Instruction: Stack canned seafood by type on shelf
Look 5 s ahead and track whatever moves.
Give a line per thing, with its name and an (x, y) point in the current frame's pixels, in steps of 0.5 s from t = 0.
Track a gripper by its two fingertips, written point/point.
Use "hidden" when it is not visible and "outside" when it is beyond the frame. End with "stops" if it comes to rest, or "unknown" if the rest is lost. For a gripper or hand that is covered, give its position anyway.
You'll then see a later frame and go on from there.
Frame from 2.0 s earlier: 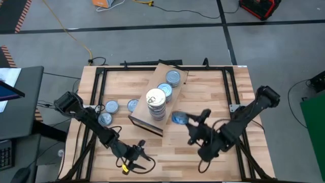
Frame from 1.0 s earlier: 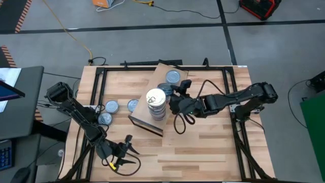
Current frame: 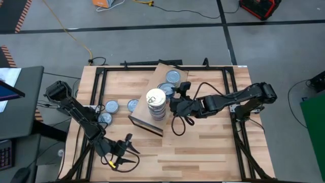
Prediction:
small blue-labelled can: (167, 90) (186, 94) (205, 97) (220, 99) (221, 99) (222, 99) (222, 99) (208, 112) (185, 133) (171, 146) (168, 147)
robot's left gripper: (140, 155)/(136, 163) (139, 153)/(136, 162) (138, 150)/(134, 159) (136, 152)/(133, 160) (138, 145)/(136, 153) (137, 143)/(135, 151) (137, 143)/(135, 151) (136, 143)/(135, 151) (137, 145)/(135, 153) (142, 155)/(141, 163) (153, 149)/(153, 157)
robot's right gripper: (170, 95)/(172, 86) (171, 98)/(173, 89) (171, 99)/(174, 89) (195, 112)/(202, 103) (207, 109)/(213, 101) (215, 100)/(221, 94) (219, 96)/(226, 91) (213, 105)/(218, 98) (186, 132)/(189, 123) (183, 140)/(186, 131) (179, 149)/(181, 139)

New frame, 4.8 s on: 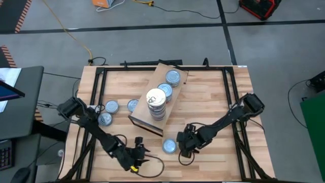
small blue-labelled can: (170, 146) (166, 148) (164, 148) (164, 150) (162, 150) (161, 148) (162, 147) (163, 145) (163, 145) (164, 144) (165, 143)
robot's left gripper: (150, 153)/(149, 160) (155, 146)/(155, 153) (155, 146)/(155, 153) (158, 143)/(158, 150) (158, 145)/(158, 152) (159, 145)/(159, 152) (159, 148)/(159, 155) (158, 148)/(159, 155) (158, 149)/(158, 156) (161, 148)/(161, 155) (164, 149)/(164, 156)
robot's right gripper: (181, 147)/(183, 138) (173, 152)/(174, 143) (174, 153)/(175, 144) (169, 154)/(170, 144) (164, 152)/(165, 142) (158, 150)/(160, 140) (160, 149)/(161, 139) (159, 148)/(161, 137) (167, 153)/(169, 142) (168, 139)/(172, 130) (168, 134)/(173, 125)

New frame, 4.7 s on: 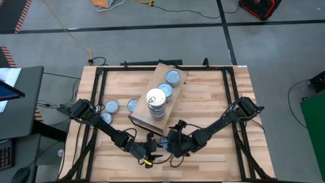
robot's left gripper: (163, 148)/(163, 156) (164, 149)/(163, 157) (164, 146)/(164, 154) (162, 152)/(161, 160) (162, 153)/(161, 160) (163, 153)/(161, 161) (167, 150)/(165, 157) (166, 153)/(164, 160) (161, 155)/(159, 163) (156, 152)/(155, 159) (156, 151)/(156, 159)
robot's right gripper: (165, 136)/(169, 127) (169, 140)/(174, 130) (165, 151)/(170, 141) (168, 153)/(172, 143) (171, 148)/(176, 139) (172, 140)/(176, 131) (166, 138)/(169, 128) (169, 148)/(172, 138) (168, 149)/(170, 139) (170, 150)/(171, 141) (171, 147)/(171, 145)

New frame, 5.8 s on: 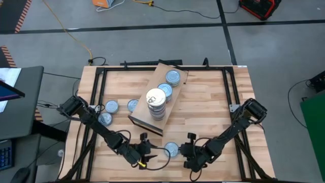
small blue-labelled can: (171, 149) (171, 149) (176, 145) (185, 139) (188, 138) (187, 139) (185, 139) (185, 136) (182, 117) (177, 94) (169, 86)
robot's left gripper: (157, 148)/(157, 156) (158, 148)/(158, 156) (158, 148)/(158, 156) (161, 150)/(161, 157) (159, 157)/(158, 164) (155, 158)/(153, 165) (152, 156)/(151, 164) (154, 157)/(152, 165) (150, 158)/(148, 167) (144, 153)/(143, 161) (142, 145)/(141, 154)
robot's right gripper: (179, 149)/(179, 147) (177, 150)/(177, 149) (182, 148)/(182, 146) (183, 147)/(183, 146) (188, 146)/(189, 140) (188, 143)/(189, 131) (189, 142)/(189, 136) (190, 140)/(190, 134) (186, 118)/(186, 113) (182, 96)/(182, 94) (172, 84)/(172, 84)

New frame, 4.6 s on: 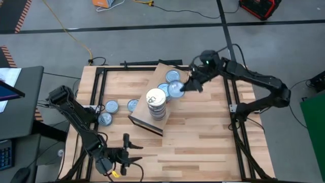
small blue-labelled can: (176, 89) (167, 85) (166, 86) (165, 87) stops
robot's left gripper: (143, 150)/(142, 158) (142, 145)/(141, 153) (141, 144)/(140, 153) (142, 143)/(140, 152) (137, 139)/(136, 147) (128, 135)/(128, 142) (114, 128)/(118, 133) (102, 116)/(107, 120) (104, 116)/(108, 121) (104, 115)/(107, 119) (114, 122)/(117, 127)
robot's right gripper: (180, 91)/(180, 89) (171, 85)/(172, 84) (169, 87)/(171, 86) (171, 91)/(174, 90) (180, 93)/(182, 89) (177, 123)/(177, 115) (181, 136)/(179, 126) (188, 145)/(185, 133) (186, 141)/(183, 129) stops

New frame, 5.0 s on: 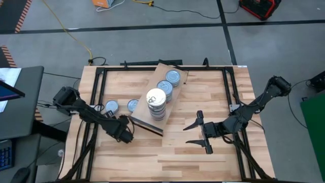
small silver pull-tab can: hidden hidden (124, 134) (127, 136) (128, 136) (128, 137) (129, 139) (129, 140) (129, 139) (135, 141) (141, 144)
robot's left gripper: (114, 122)/(117, 127) (126, 127)/(128, 133) (129, 136)/(130, 141) (130, 142)/(131, 148) (127, 143)/(127, 149) (130, 148)/(130, 150) (132, 154)/(131, 156) (127, 150)/(127, 152) (121, 141)/(122, 142) (136, 145)/(136, 147) (138, 148)/(138, 149)
robot's right gripper: (186, 142)/(183, 129) (186, 142)/(183, 129) (186, 142)/(183, 130) (186, 142)/(183, 130) (186, 142)/(183, 130) (186, 142)/(183, 130) (182, 144)/(180, 133) (178, 154)/(174, 144) (172, 148)/(170, 138) (178, 153)/(175, 142) (179, 150)/(177, 139)

